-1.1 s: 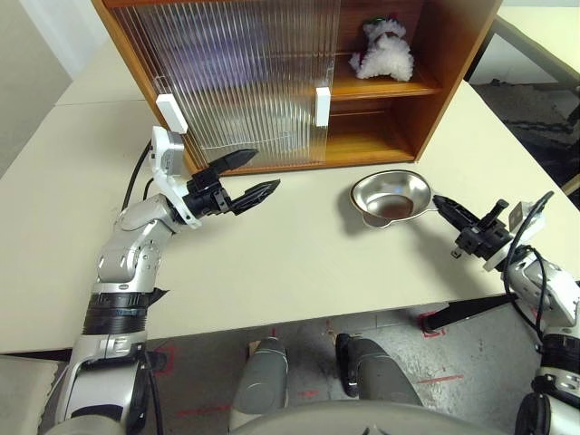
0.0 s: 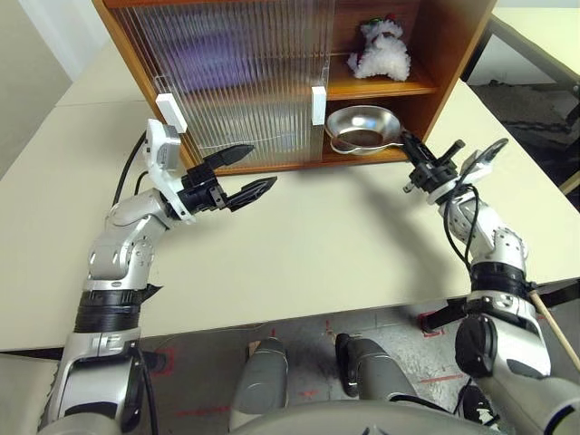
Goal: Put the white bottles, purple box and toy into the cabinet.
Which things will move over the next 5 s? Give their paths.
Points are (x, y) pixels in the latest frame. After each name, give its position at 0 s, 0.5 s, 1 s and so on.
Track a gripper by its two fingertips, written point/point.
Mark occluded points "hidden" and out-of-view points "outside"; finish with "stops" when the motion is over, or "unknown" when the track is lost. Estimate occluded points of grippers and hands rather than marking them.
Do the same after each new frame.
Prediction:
stainless steel bowl: (363, 130) (363, 123) (369, 118) (365, 117) (357, 125) (357, 125) (355, 125) (346, 126) (337, 127) (341, 126) (348, 125)
ribbed glass sliding door with white handle: (245, 82) (245, 82) (247, 81) (250, 80) (259, 80) (260, 80) (257, 80) (246, 83) (236, 86) (240, 85) (248, 82)
left gripper: (255, 146)/(277, 178) (252, 146)/(275, 177) (250, 145)/(273, 176) (244, 144)/(268, 175) (240, 144)/(264, 175) (239, 144)/(263, 175) (246, 140)/(269, 171) (253, 139)/(275, 171) (253, 142)/(275, 174) (248, 146)/(271, 177) (245, 146)/(268, 176)
right gripper: (401, 137)/(403, 132) (398, 130)/(401, 126) (401, 128)/(404, 124) (394, 128)/(397, 123) (384, 135)/(389, 128) (383, 143)/(394, 121) (391, 144)/(401, 116) (378, 148)/(395, 131) (339, 157)/(359, 150) (313, 143)/(317, 137) (291, 123)/(300, 123)

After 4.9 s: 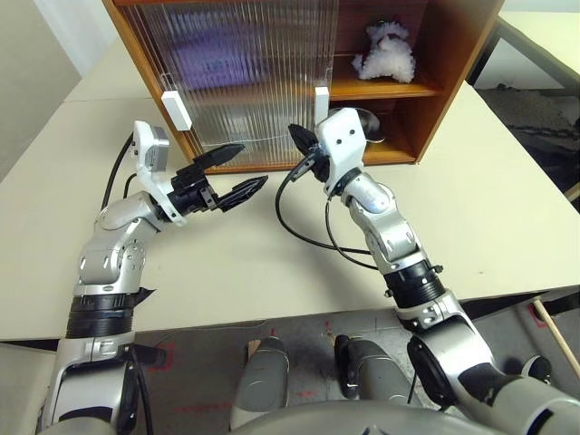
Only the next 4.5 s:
ribbed glass sliding door with white handle: (248, 82) (248, 82) (263, 81) (287, 80) (321, 79) (353, 79) (378, 78) (381, 78) (375, 80) (369, 82)
left gripper: (245, 146)/(268, 177) (245, 144)/(268, 175) (246, 145)/(270, 176) (247, 145)/(271, 176) (249, 145)/(273, 176) (251, 145)/(274, 176) (252, 144)/(275, 175) (252, 144)/(275, 176) (242, 150)/(265, 179) (231, 156)/(256, 181)
right gripper: (289, 126)/(295, 126) (300, 110)/(320, 109) (318, 100)/(340, 102) (342, 101)/(364, 101) (373, 99)/(395, 98) (403, 97)/(425, 96) (425, 93)/(447, 93) (429, 93)/(459, 93) (434, 143)/(472, 140) (440, 192)/(486, 186)

